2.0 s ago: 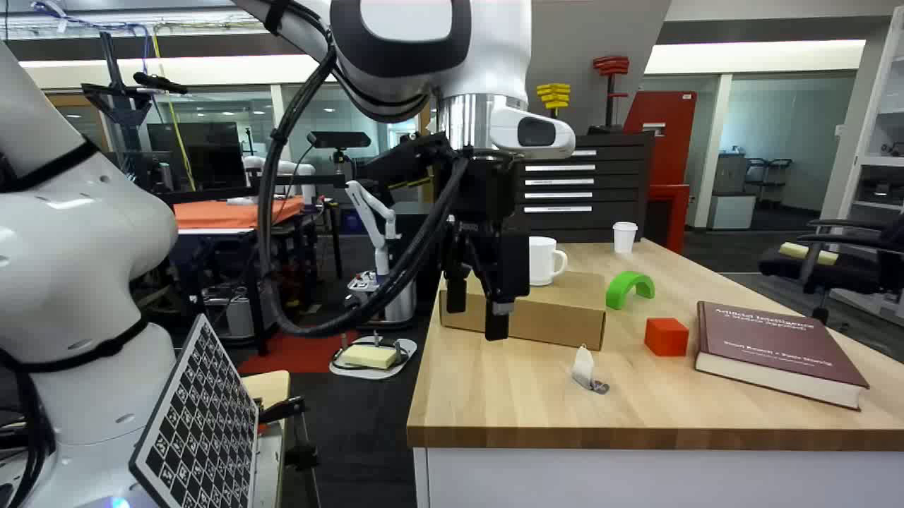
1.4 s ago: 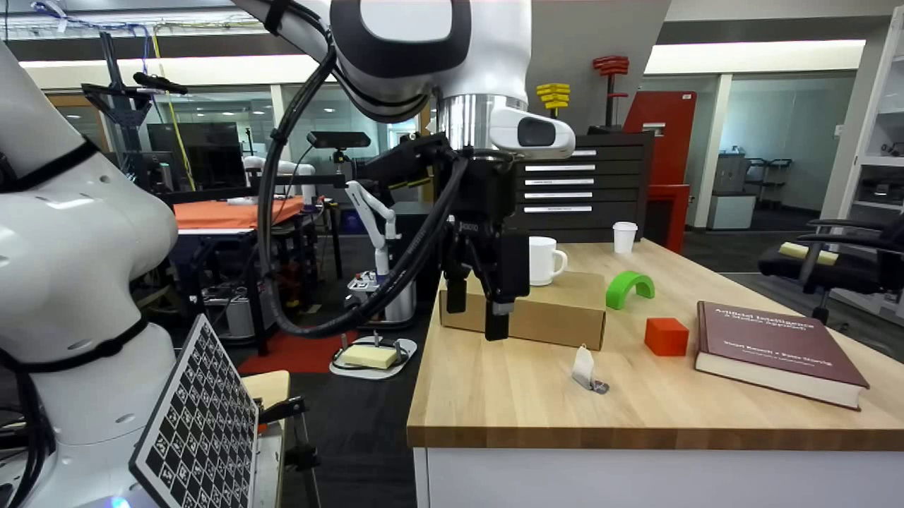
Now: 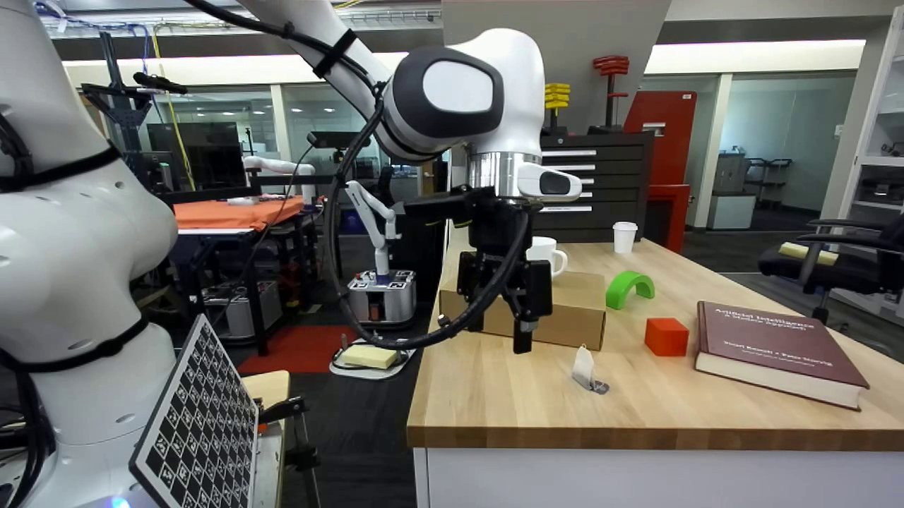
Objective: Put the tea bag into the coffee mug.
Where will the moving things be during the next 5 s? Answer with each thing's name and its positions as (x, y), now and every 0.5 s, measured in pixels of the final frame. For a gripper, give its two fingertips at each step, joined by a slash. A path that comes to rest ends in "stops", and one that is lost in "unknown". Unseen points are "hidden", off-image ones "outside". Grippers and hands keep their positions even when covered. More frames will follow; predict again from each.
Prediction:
gripper: (520, 350)/(477, 332) (569, 331)/(518, 317) (593, 324)/(531, 312) (600, 343)/(533, 329) (587, 372)/(523, 358) (611, 345)/(545, 340) (588, 330)/(526, 324) (585, 330)/(522, 324) (596, 345)/(531, 338) (599, 348)/(535, 343) (599, 348)/(536, 343)

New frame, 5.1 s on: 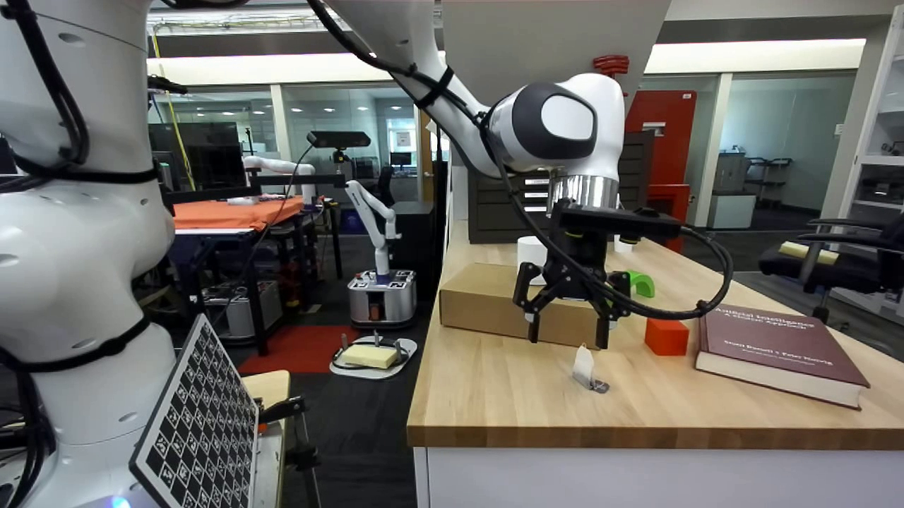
white tea bag with tag: (583, 368) (583, 368) (583, 368) (586, 369) (592, 372) (598, 375) (599, 375) (599, 375) (599, 375) (600, 375) (605, 370)
gripper: (599, 348)/(536, 343) (608, 350)/(552, 351) (619, 358)/(567, 361) (626, 360)/(596, 363) (620, 361)/(616, 361) (622, 363)/(619, 363) (624, 369)/(606, 370) (616, 377)/(574, 378) (617, 376)/(572, 377) (608, 383)/(588, 383) (604, 382)/(600, 382)

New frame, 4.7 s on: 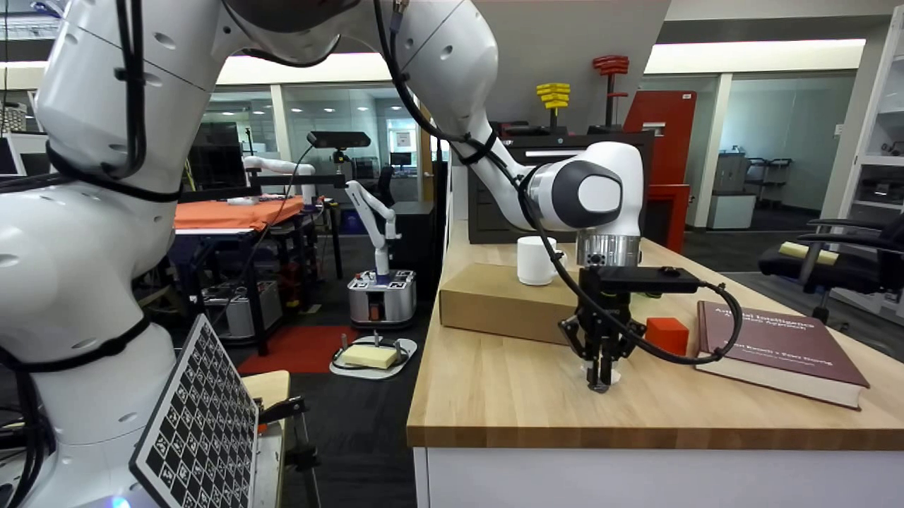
white tea bag with tag: (600, 375) (607, 367) (626, 332) (643, 304) (645, 289) (631, 274) (605, 270) (589, 259) (574, 248) (564, 230) (557, 220)
gripper: (605, 384)/(593, 384) (609, 378)/(605, 378) (633, 335)/(629, 336) (647, 316)/(643, 316) (648, 296)/(644, 297) (627, 281)/(623, 282) (601, 278)/(597, 278) (592, 250)/(589, 251) (571, 250)/(568, 250) (560, 232)/(557, 233) (553, 224)/(550, 225)

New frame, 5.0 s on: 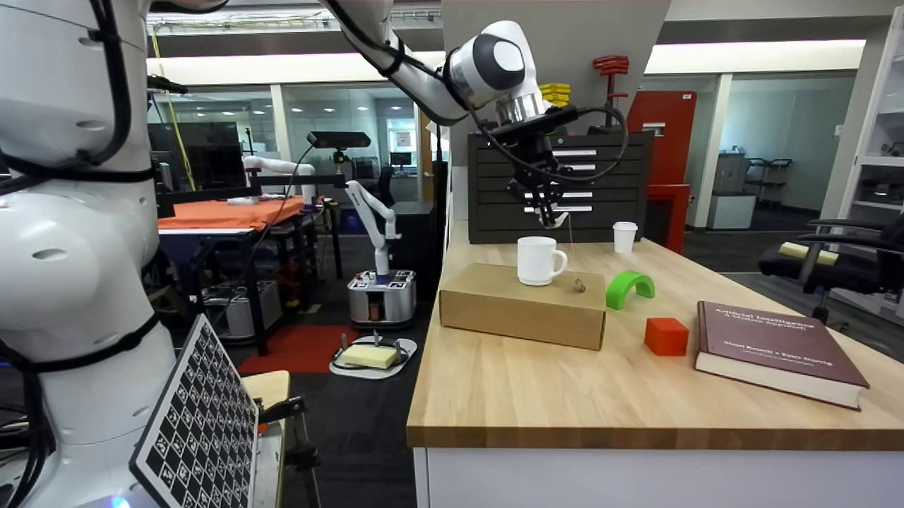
white tea bag with tag: (557, 220) (530, 237) (537, 234) (547, 229) (550, 228) (554, 227) (554, 226) (545, 253) (541, 265) stops
gripper: (553, 224)/(550, 225) (525, 240)/(522, 241) (525, 238)/(522, 239) (544, 231)/(541, 232) (550, 237)/(547, 238) (549, 233)/(546, 234) (548, 231)/(545, 231) (552, 229)/(542, 231) (565, 223)/(534, 231) stops

